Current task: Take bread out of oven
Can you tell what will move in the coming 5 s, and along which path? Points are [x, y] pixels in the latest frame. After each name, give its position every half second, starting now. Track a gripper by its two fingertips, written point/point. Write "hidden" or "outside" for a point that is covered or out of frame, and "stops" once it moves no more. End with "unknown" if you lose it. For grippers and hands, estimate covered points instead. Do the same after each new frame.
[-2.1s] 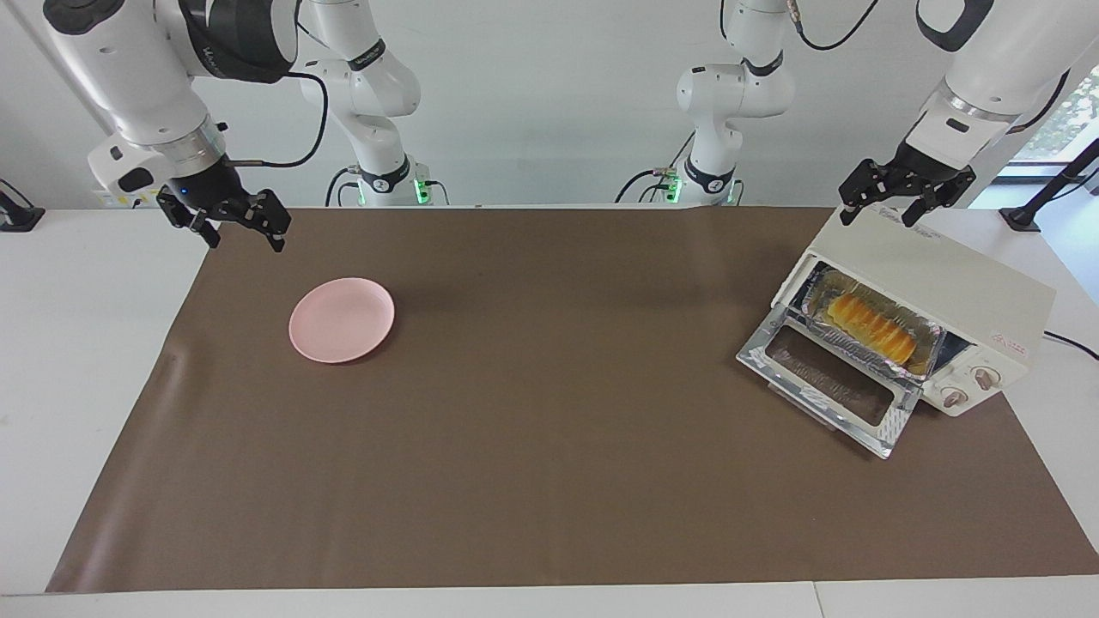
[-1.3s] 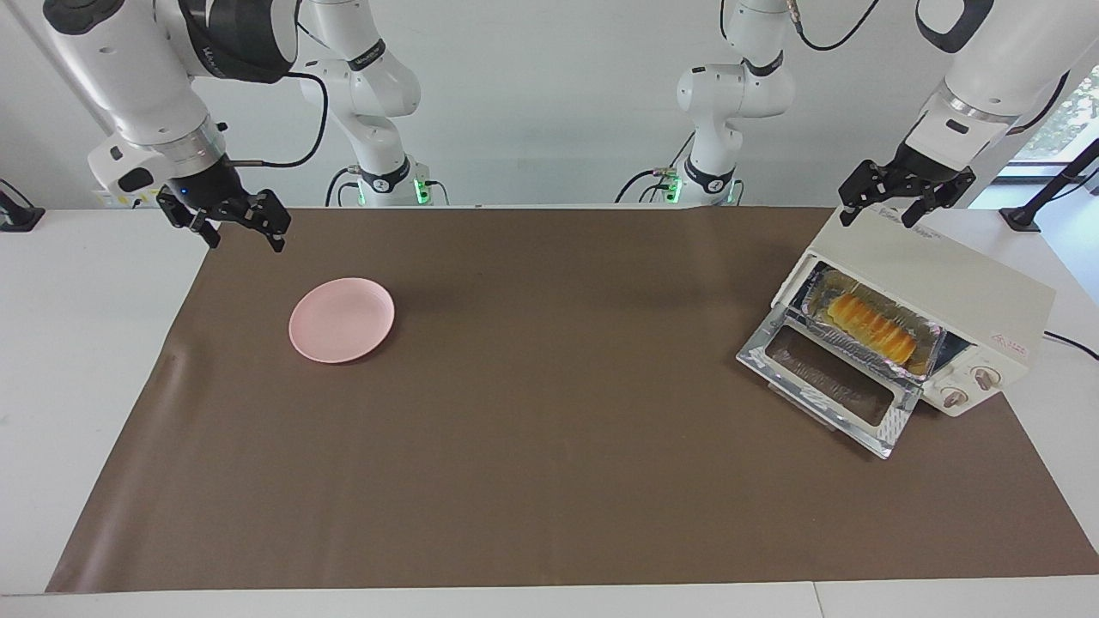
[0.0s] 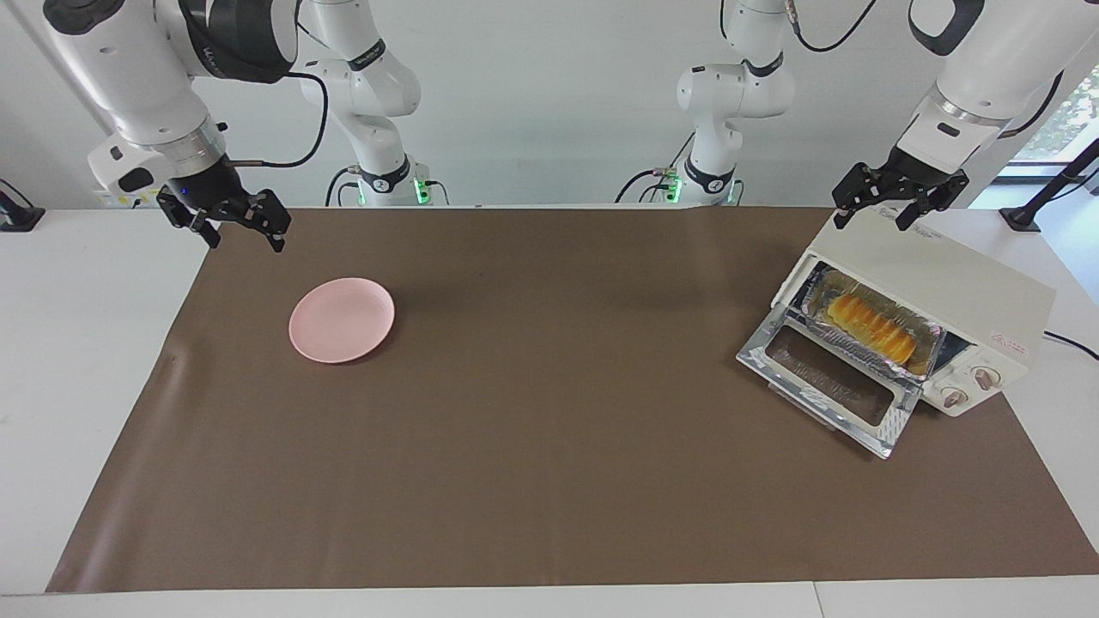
foil tray: [869, 324] [869, 324] [869, 324] [869, 324] [869, 324] [869, 324] [866, 328] [866, 340] [864, 357] [784, 386] [707, 403]
golden ridged bread loaf: [871, 328] [871, 328] [871, 328] [871, 328] [871, 328] [871, 328] [868, 331] [868, 343] [866, 363] [786, 397] [709, 415]
robot's left gripper: [829, 254]/[886, 250] [844, 347]/[896, 329] [848, 374]/[891, 343] [854, 380]/[888, 342] [847, 375]/[871, 334] [831, 382]/[855, 342] [832, 378]/[848, 352] [847, 363]/[848, 363] [831, 378]/[831, 378] [710, 419]/[710, 418] [599, 393]/[600, 393]

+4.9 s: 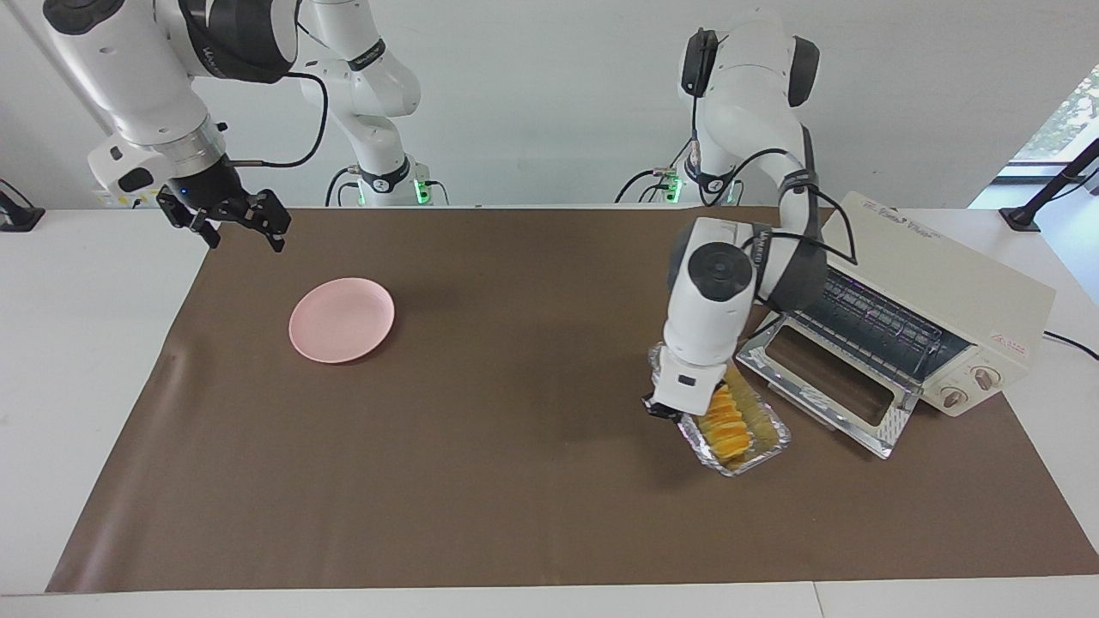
foil tray: [718, 407] [652, 385] [591, 372] [558, 357] [553, 348] stops
golden ridged bread loaf: [720, 419] [650, 394] [589, 382] [559, 366] [555, 358] stops
robot's left gripper: [607, 397]/[608, 397] [584, 385]/[585, 385] [538, 366]/[539, 366] [521, 350]/[521, 350] [521, 351]/[521, 351] [514, 355]/[524, 354] [492, 350]/[538, 347] [519, 360]/[571, 353] [590, 334]/[648, 329] [722, 291]/[784, 286] [835, 234]/[896, 228]
robot's right gripper: [217, 243]/[277, 248] [217, 243]/[277, 248] [217, 243]/[277, 248] [217, 243]/[277, 248] [217, 243]/[277, 248] [225, 242]/[285, 246] [261, 265]/[324, 264] [293, 308]/[353, 302] [336, 320]/[394, 316] [408, 320]/[463, 315] [481, 341]/[531, 338]

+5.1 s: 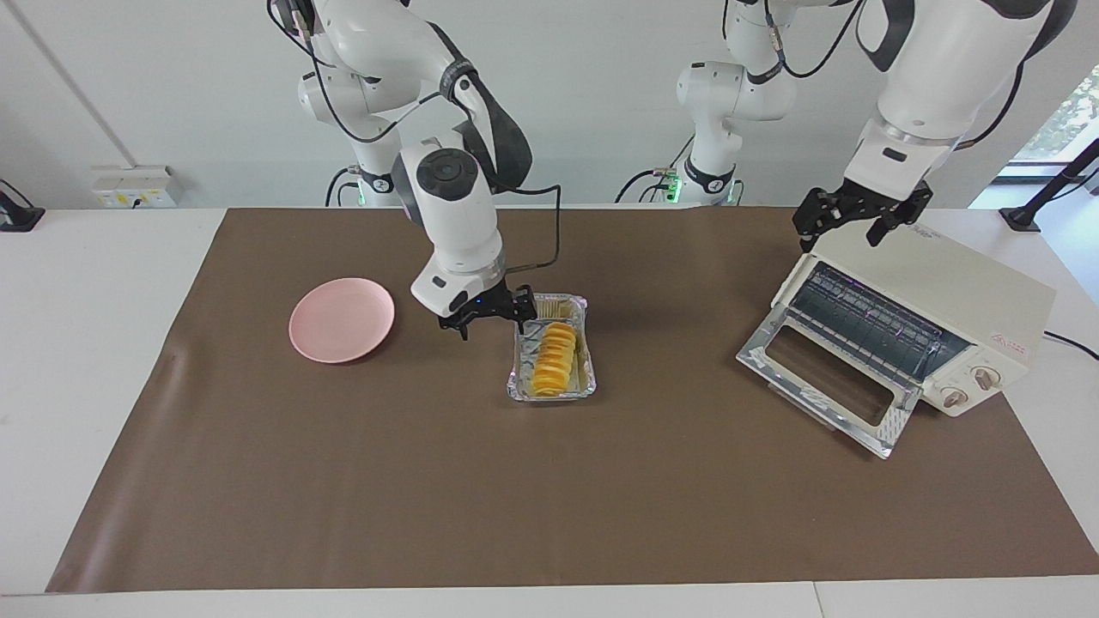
foil tray: [551, 347] [551, 347] [551, 347] [549, 354] [533, 387] [484, 430] [400, 451] [343, 448] [330, 434] [325, 422] [323, 421]
golden ridged bread loaf: [553, 357] [553, 357] [553, 357] [551, 365] [537, 399] [492, 441] [411, 462] [355, 459] [342, 444] [337, 430] [335, 429]
robot's left gripper: [843, 229]/[904, 223] [871, 207]/[932, 203] [855, 212]/[916, 212] [847, 213]/[908, 215] [848, 215]/[910, 216] [832, 226]/[893, 224] stops
robot's right gripper: [485, 343]/[535, 340] [487, 348]/[531, 347] [507, 350]/[527, 351] [530, 352]/[531, 352] [472, 393]/[473, 393] [474, 430]/[475, 430] [345, 453]/[346, 453] [297, 450]/[297, 450] [306, 436]/[307, 436] [291, 426]/[292, 426] [278, 427]/[303, 422]

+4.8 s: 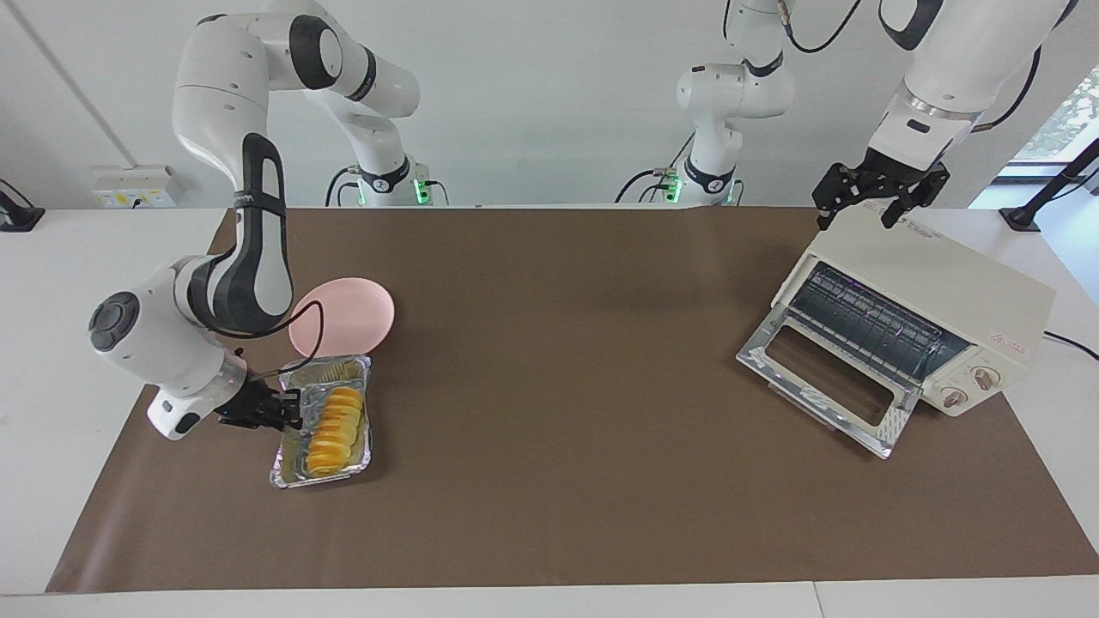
golden ridged bread loaf: [335, 429] [335, 429] [335, 429] [332, 429] [335, 428] [326, 378] [330, 324] [342, 296] [342, 302] [337, 315] [340, 319]
robot's right gripper: [288, 427]/[297, 425] [261, 428]/[310, 418] [293, 437]/[346, 432] [298, 435]/[347, 430] [327, 431]/[337, 430] [311, 392]/[317, 392] [322, 316]/[327, 316] [339, 302]/[343, 302] [323, 309]/[329, 309] [331, 319]/[338, 319] [308, 316]/[349, 314]

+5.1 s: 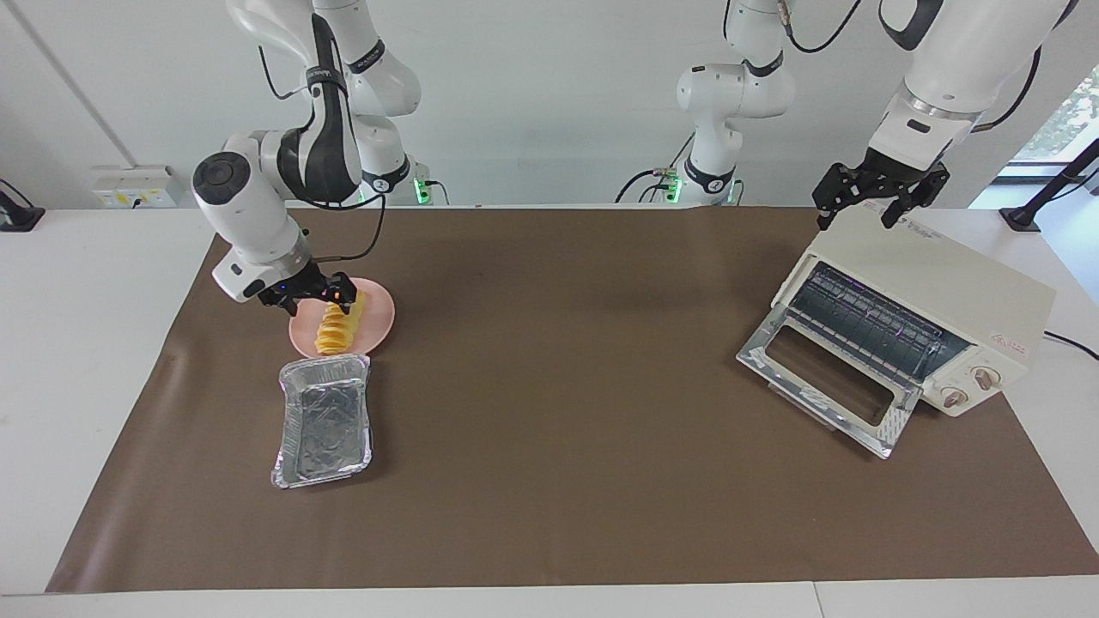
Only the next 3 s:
robot's right gripper: [296, 312]/[344, 310] [261, 297]/[318, 295] [228, 262]/[289, 262] [216, 243]/[279, 244] [225, 236]/[286, 238] [211, 233]/[270, 236] [212, 233]/[271, 236]

